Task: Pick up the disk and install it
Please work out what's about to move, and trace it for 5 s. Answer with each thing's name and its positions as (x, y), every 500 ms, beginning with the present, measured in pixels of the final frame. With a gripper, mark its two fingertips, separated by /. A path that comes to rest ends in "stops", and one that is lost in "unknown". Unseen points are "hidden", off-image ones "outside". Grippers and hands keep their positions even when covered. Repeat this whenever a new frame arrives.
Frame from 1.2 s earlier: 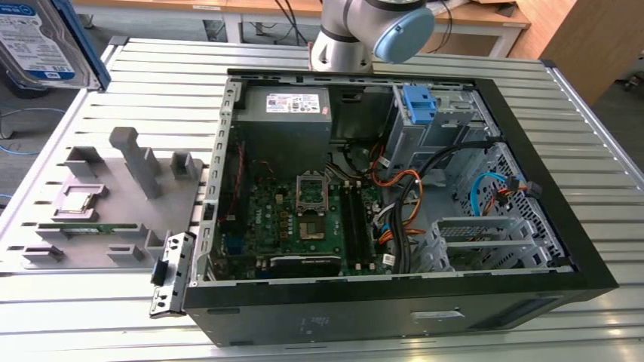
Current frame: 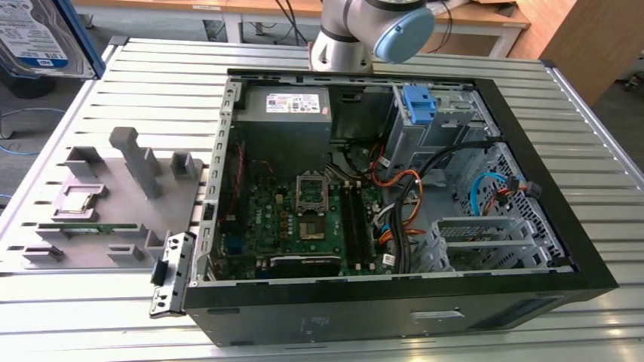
hard disk in blue caddy: (26, 19) (33, 19) (41, 19) (48, 19) (55, 19) (66, 19) (79, 19) (92, 20) (104, 20) (117, 20) (131, 21)

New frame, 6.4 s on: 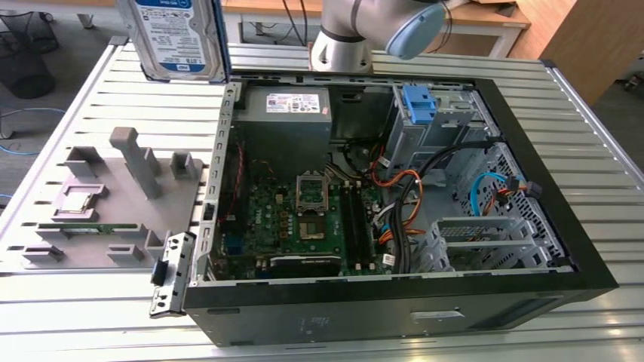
hard disk in blue caddy: (170, 22) (184, 22) (199, 22) (214, 22) (228, 23) (241, 24) (248, 24) (254, 24) (258, 25) (262, 25) (265, 26)

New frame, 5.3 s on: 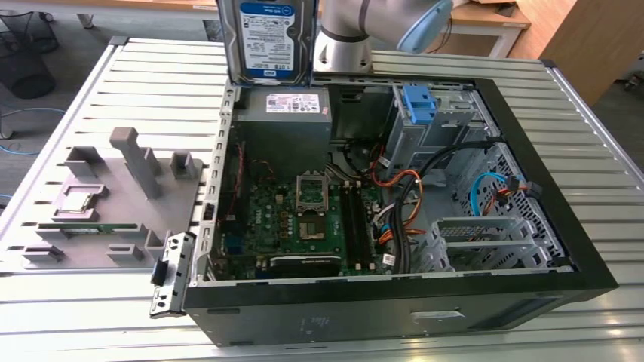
hard disk in blue caddy: (268, 26) (268, 30) (268, 35) (268, 39) (267, 43) (267, 47) (275, 49) (287, 51) (306, 51) (325, 52) (344, 53)
gripper: outside outside/(264, 2) outside/(264, 6) outside/(264, 10) (266, 1)/(264, 14) (266, 4)/(264, 18) (271, 6)/(270, 21) (285, 8)/(284, 22) (304, 9)/(304, 23) (325, 11)/(326, 25) (346, 12)/(348, 26)

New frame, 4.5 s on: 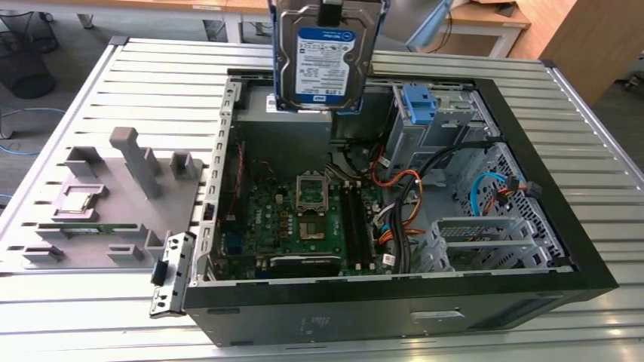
hard disk in blue caddy: (325, 52) (344, 53) (362, 53) (367, 53) (370, 55) (372, 59) (375, 65) (377, 71) (380, 79) (383, 87) (384, 95)
gripper: (325, 11)/(326, 25) (346, 12)/(348, 26) (364, 14)/(367, 27) (371, 14)/(374, 28) (372, 15)/(374, 29) (373, 19)/(376, 33) (375, 25)/(378, 40) (376, 31)/(380, 46) (378, 37)/(382, 53) (380, 45)/(384, 61) (382, 52)/(387, 68)

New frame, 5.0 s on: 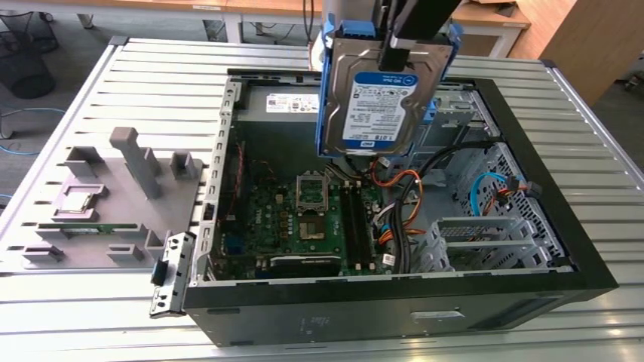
hard disk in blue caddy: (384, 95) (391, 96) (397, 98) (403, 100) (415, 102) (426, 104) (436, 108) (443, 113) (449, 119) (454, 125) (459, 131)
gripper: (382, 52)/(387, 68) (384, 56)/(388, 73) (390, 57)/(394, 74) (404, 58)/(410, 74) (418, 59)/(425, 76) (429, 63)/(436, 80) (439, 67)/(446, 84) (446, 72)/(454, 90) (452, 78)/(461, 96) (457, 83)/(466, 102) (463, 89)/(472, 109)

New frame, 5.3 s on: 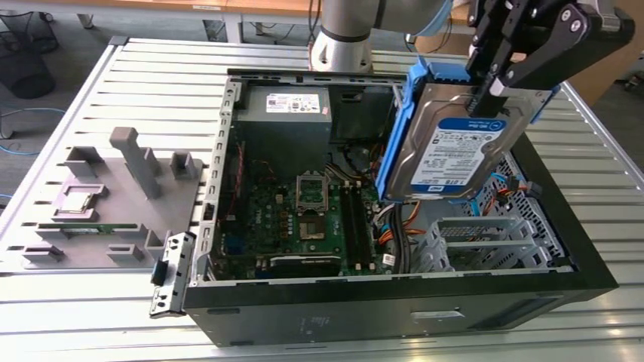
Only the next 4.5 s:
hard disk in blue caddy: (462, 135) (468, 142) (478, 147) (490, 150) (504, 152) (515, 155) (524, 159) (530, 161) (533, 163) (535, 164)
gripper: (466, 93)/(476, 112) (472, 99)/(483, 119) (480, 104)/(491, 125) (496, 106)/(509, 127) (513, 110)/(527, 131) (528, 114)/(543, 136) (538, 117)/(554, 139) (538, 117)/(554, 139) (539, 119)/(554, 141) (544, 122)/(560, 144)

